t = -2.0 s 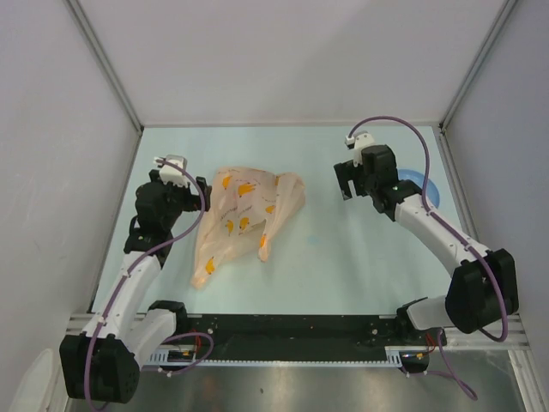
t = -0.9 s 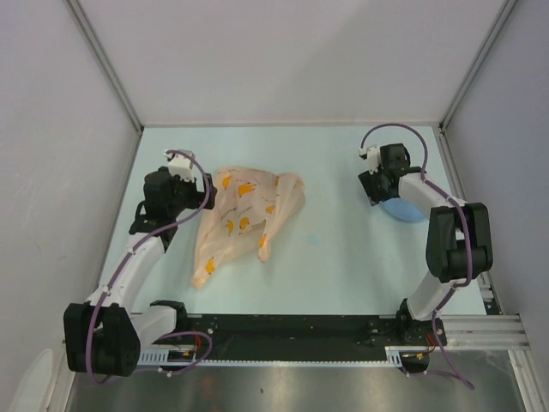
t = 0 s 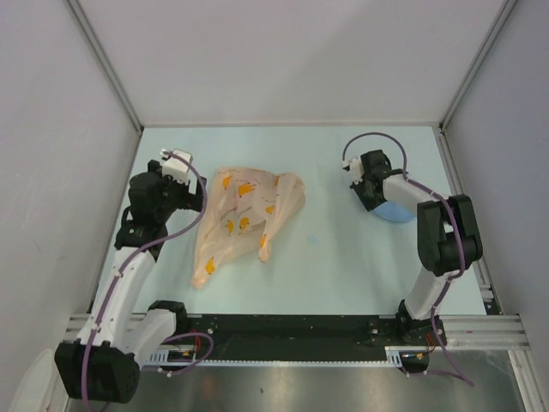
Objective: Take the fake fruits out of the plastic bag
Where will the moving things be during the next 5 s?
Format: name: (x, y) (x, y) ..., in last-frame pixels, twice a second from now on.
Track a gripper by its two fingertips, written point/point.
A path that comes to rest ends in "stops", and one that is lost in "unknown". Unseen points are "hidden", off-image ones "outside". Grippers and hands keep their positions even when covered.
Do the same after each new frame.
translucent peach plastic bag: (246, 217) (246, 217) (246, 217) (246, 217) (246, 217) (246, 216) (259, 195) (278, 169) (281, 170) (281, 172) (275, 172)
blue plastic plate: (398, 197) (337, 237) (314, 252) (311, 258) stops
robot's left gripper: (174, 177)/(204, 187) (171, 192)/(203, 204) (169, 206)/(201, 217) (173, 205)/(200, 228) (181, 249)/(198, 274) (187, 264)/(196, 278) (197, 235)/(197, 235) (231, 176)/(245, 197) (261, 197)/(268, 215) (274, 213)/(279, 226) (295, 227)/(295, 228)
robot's right gripper: (369, 206)/(369, 206) (324, 264)/(324, 264) (310, 300)/(308, 283) (291, 252)/(302, 223) (258, 271)/(274, 246) (249, 244)/(263, 231) (279, 187)/(279, 187) (313, 116)/(313, 116) (307, 118)/(307, 118) (296, 121)/(296, 121) (296, 119)/(296, 119)

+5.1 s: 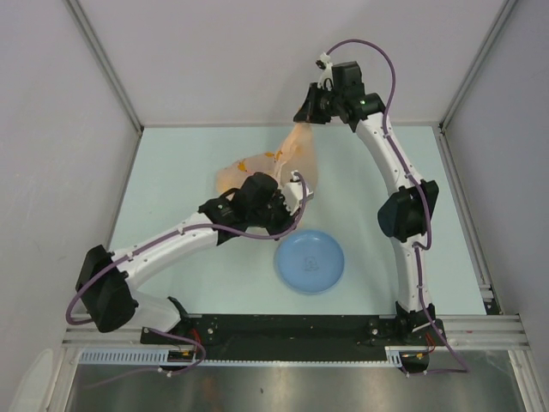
translucent peach plastic bag: (274, 172) (286, 153) (315, 118) (343, 159) (339, 162) (342, 162) (339, 167) (339, 166) (337, 163) (337, 163) (340, 168)
red dragon fruit: hidden hidden hidden (328, 163) (331, 173) (327, 170) (330, 174) (330, 174) (326, 164) (328, 164) (338, 170)
yellow banana: hidden (298, 186) (317, 151) hidden (353, 173) hidden hidden hidden (359, 179) (359, 179) (354, 175)
robot's left gripper: (295, 225)/(295, 225) (254, 122)/(254, 122) (272, 58)/(272, 58) (296, 167)/(296, 167) (299, 165)/(299, 165) (294, 158)/(294, 158) (291, 166)/(291, 166) (289, 173)/(289, 173) (295, 164)/(295, 164) (302, 155)/(302, 155) (302, 154)/(302, 154)
robot's right gripper: (296, 119)/(296, 119) (322, 89)/(322, 89) (374, 45)/(374, 45) (378, 175)/(388, 173) (352, 162)/(364, 153) (333, 176)/(333, 176) (334, 199)/(334, 199) (336, 178)/(340, 176) (319, 159)/(342, 150) (317, 162)/(336, 154) (328, 167)/(347, 159)

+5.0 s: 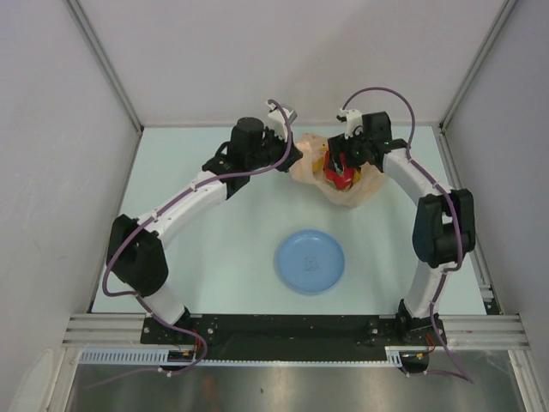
red dragon fruit: (338, 171) (338, 165) (332, 167) (317, 209) (311, 245) hidden hidden (301, 250) (301, 250) (299, 247) (298, 241)
robot's left gripper: (302, 154)/(302, 154) (302, 157)/(302, 157) (301, 157)/(301, 157) (298, 167)/(298, 167) (292, 176)/(292, 176) (287, 182)/(287, 182) (283, 186)/(283, 186) (278, 183)/(278, 183) (275, 179)/(275, 179) (275, 176)/(275, 176) (274, 171)/(274, 171)
robot's right gripper: (328, 166)/(347, 158) (331, 166)/(348, 158) (332, 154)/(349, 139) (309, 228)/(317, 201) (303, 257)/(303, 232) (294, 247)/(293, 243) (288, 246)/(286, 240) (325, 250)/(329, 219) (332, 254)/(331, 236) (324, 234)/(324, 234) (322, 221)/(321, 220)

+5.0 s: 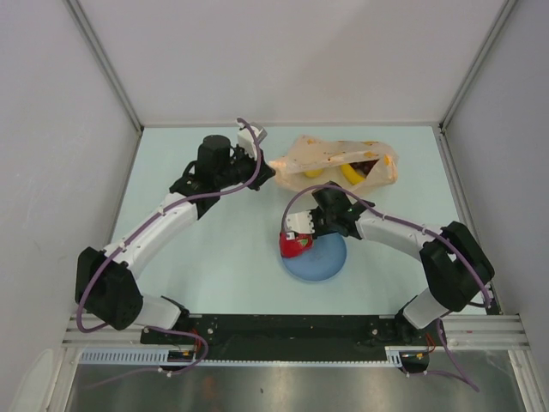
robot's left gripper: (274, 171)/(274, 171) (275, 171)/(275, 171) (276, 171)/(276, 171) (275, 179)/(275, 179) (280, 173)/(280, 173) (280, 180)/(280, 180) (285, 159)/(285, 159) (288, 165)/(288, 165) (287, 172)/(287, 172) stops
robot's right gripper: (322, 222)/(321, 219) (330, 224)/(328, 197) (328, 203)/(341, 172) (325, 170)/(325, 170) (340, 203)/(340, 203) (326, 170)/(326, 170) (323, 182)/(323, 182) (313, 174)/(331, 174) (307, 161)/(331, 161) (310, 166)/(329, 164) (315, 172)/(332, 162)

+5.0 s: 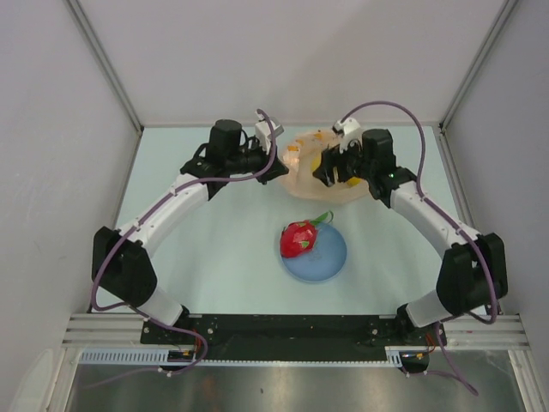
yellow pear: (323, 166) (328, 227) (330, 243) (329, 237) stops
robot's left gripper: (288, 170)/(288, 170) (290, 169)/(290, 169) (291, 170)/(291, 170) (291, 174)/(291, 174) (292, 175)/(292, 175) (294, 175)/(294, 175) (298, 175)/(298, 175) (304, 173)/(304, 173) (306, 181)/(306, 181) stops
robot's right gripper: (315, 172)/(332, 162) (325, 248)/(332, 225) (329, 255)/(336, 233) (326, 247)/(333, 226) (328, 252)/(337, 225) (332, 254)/(341, 226) (316, 167)/(331, 153) (343, 190)/(349, 186) (345, 185)/(356, 176) (347, 168)/(361, 158) (344, 175)/(351, 170)

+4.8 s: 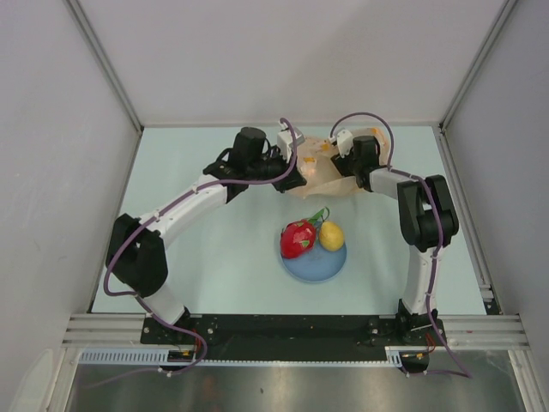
translucent peach plastic bag: (338, 164) (338, 164) (339, 165) (342, 165) (344, 168) (343, 175) stops
yellow banana: hidden (346, 161) (343, 164) (325, 217) (312, 255) hidden (316, 266) hidden (317, 267) stops
robot's left gripper: (307, 182)/(307, 182) (308, 181)/(308, 181) (308, 182)/(308, 182) (305, 183)/(305, 183) (295, 181)/(295, 181) (285, 190)/(285, 190) (281, 197)/(281, 197) (281, 198)/(281, 198) (282, 199)/(282, 199) (286, 183)/(286, 183) (283, 185)/(283, 185)
robot's right gripper: (346, 170)/(359, 161) (339, 171)/(346, 166) (332, 158)/(339, 154) (319, 189)/(322, 179) (313, 256)/(313, 246) (304, 271)/(304, 260) (306, 274)/(307, 264) (307, 283)/(310, 257) (301, 210)/(302, 207) (329, 189)/(329, 189) (320, 206)/(320, 206)

